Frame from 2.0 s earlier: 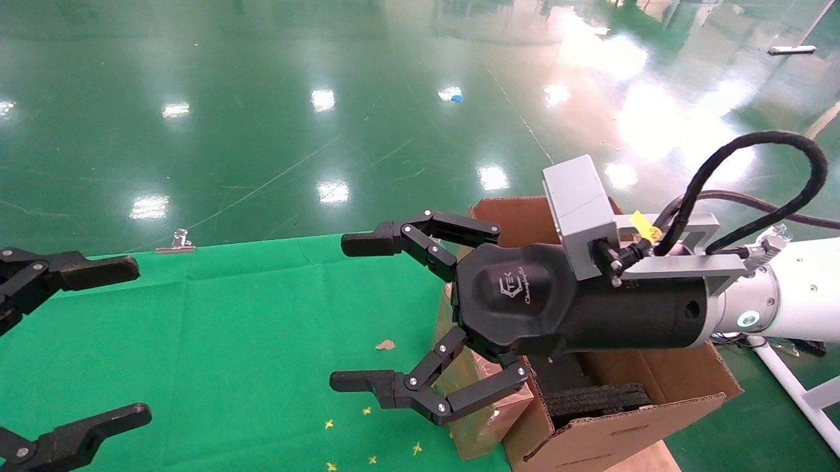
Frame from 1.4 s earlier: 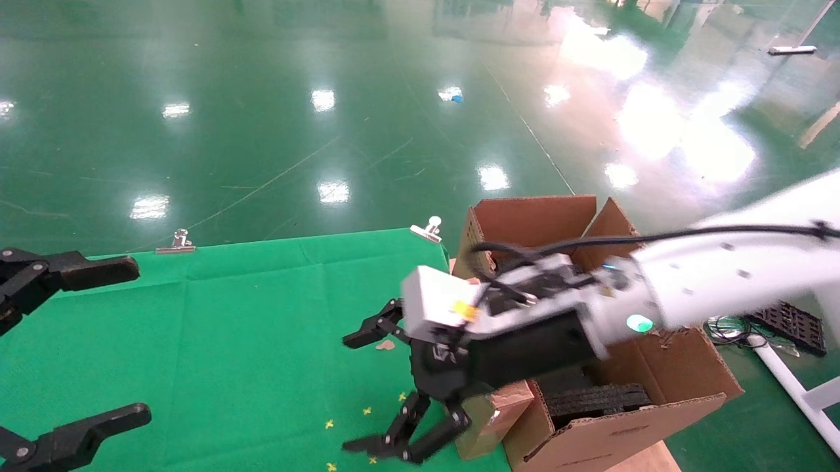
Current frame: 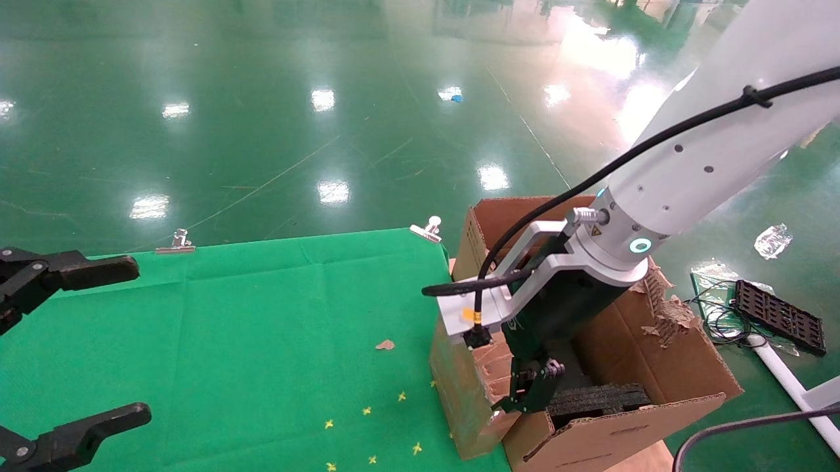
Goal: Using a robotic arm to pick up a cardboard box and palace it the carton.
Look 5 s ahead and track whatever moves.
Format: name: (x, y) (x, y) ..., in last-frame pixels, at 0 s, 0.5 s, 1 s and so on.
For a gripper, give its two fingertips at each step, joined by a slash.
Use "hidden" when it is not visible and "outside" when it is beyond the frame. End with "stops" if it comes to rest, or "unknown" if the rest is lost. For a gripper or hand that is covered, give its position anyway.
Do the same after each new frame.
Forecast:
small brown cardboard box: (478, 368) (478, 368) (478, 368) (478, 368) (473, 368) (469, 315) (513, 132) (623, 226) (632, 294) (626, 320) (613, 330)
robot's left gripper: outside/(30, 332) outside/(30, 332) outside/(30, 332) outside/(31, 332) (47, 465)/(41, 338) (67, 427)/(62, 358) (73, 399)/(71, 379) (73, 393)/(73, 385) (72, 408)/(69, 372) (59, 445)/(53, 348) outside/(35, 334)
robot's right gripper: (491, 398)/(471, 334) (482, 362)/(505, 314) (457, 374)/(497, 345) (462, 383)/(501, 354) (467, 387)/(496, 365) (449, 323)/(462, 314) (536, 160)/(544, 157) (619, 242)/(628, 240) (640, 301)/(648, 300) (632, 328)/(640, 327) (612, 350)/(619, 348)

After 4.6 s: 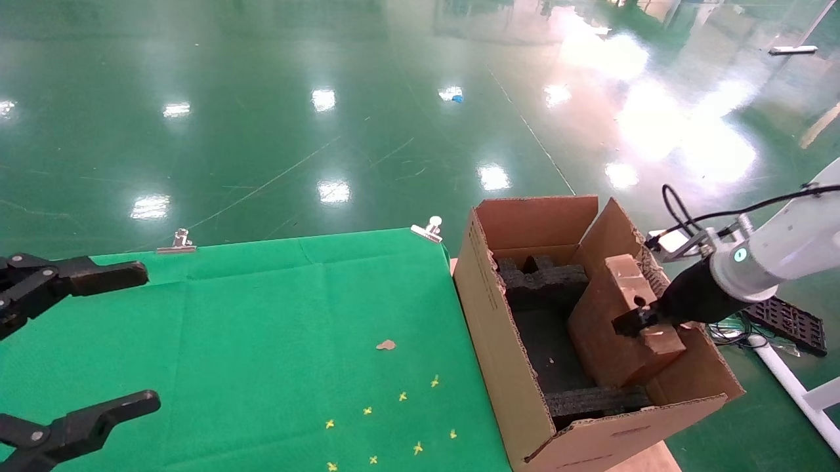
small brown cardboard box: (623, 323) (610, 332) (608, 335) (609, 335) (601, 338) (584, 342) stops
robot's left gripper: (55, 452)/(49, 344) outside/(33, 333) stops
robot's right gripper: (628, 334)/(636, 332) (609, 353)/(617, 351) (607, 358)/(615, 357) (605, 357)/(619, 353) (599, 357)/(628, 350) (589, 336)/(627, 327) (580, 226)/(619, 215) (560, 185)/(597, 168) (476, 219)/(505, 197) (406, 253)/(429, 220) (362, 294)/(379, 237)

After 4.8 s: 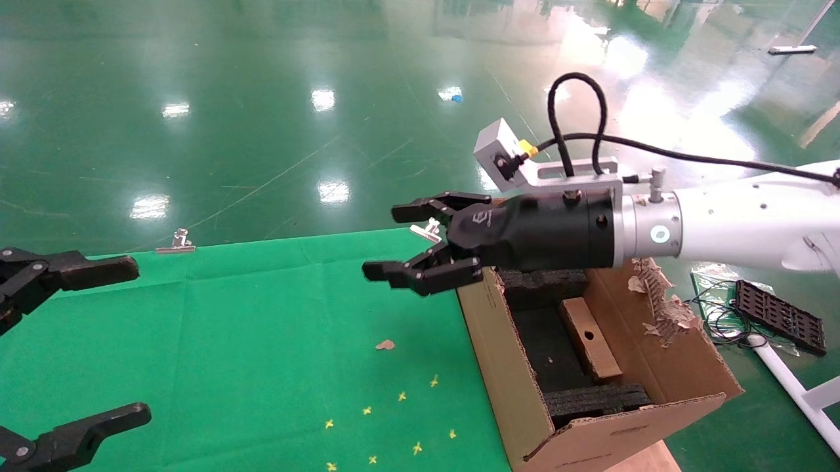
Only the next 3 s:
robot's right gripper: (376, 275)/(396, 230) (351, 334)/(361, 254) (351, 396)/(353, 283) (350, 388)/(354, 279) stops

